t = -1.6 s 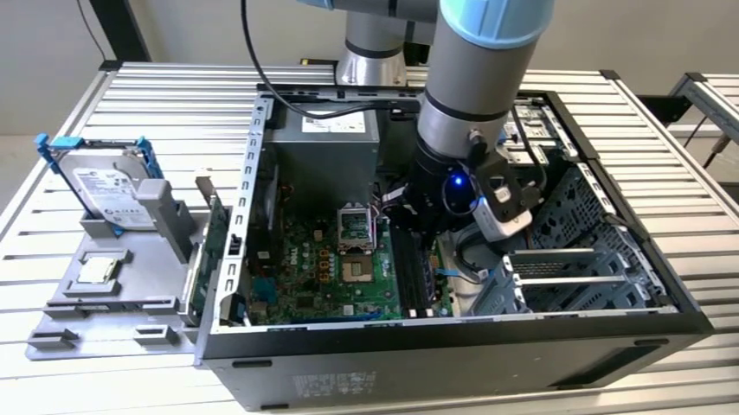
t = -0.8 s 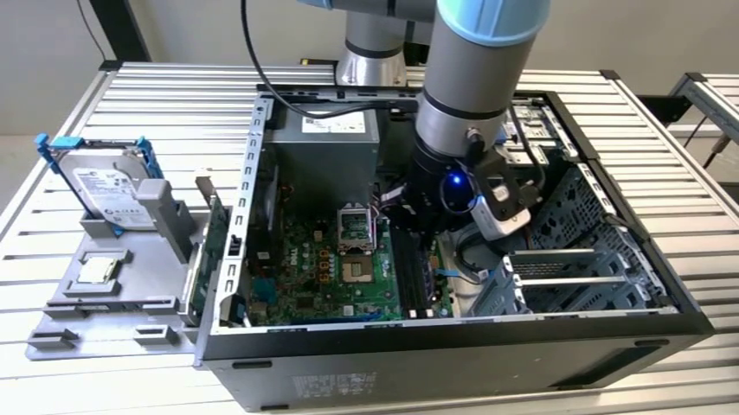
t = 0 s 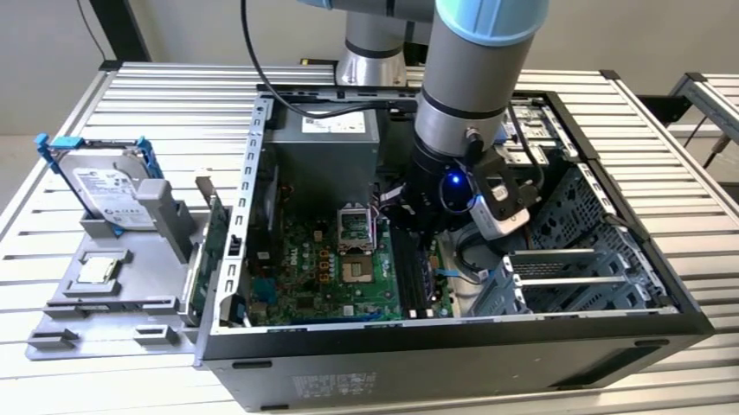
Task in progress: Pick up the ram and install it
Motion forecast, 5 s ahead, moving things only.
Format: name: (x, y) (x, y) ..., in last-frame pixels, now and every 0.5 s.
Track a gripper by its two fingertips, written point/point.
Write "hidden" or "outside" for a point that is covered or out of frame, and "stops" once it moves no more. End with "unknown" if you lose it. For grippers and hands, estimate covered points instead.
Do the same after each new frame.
gripper: (423, 244)/(423, 244) (423, 245)/(423, 245) (422, 246)/(422, 246) (422, 249)/(422, 249) (421, 251)/(421, 251) (420, 252)/(420, 252) (420, 252)/(420, 252) (453, 242)/(390, 244) (458, 233)/(392, 234) (427, 238)/(421, 238) (424, 239)/(424, 239)

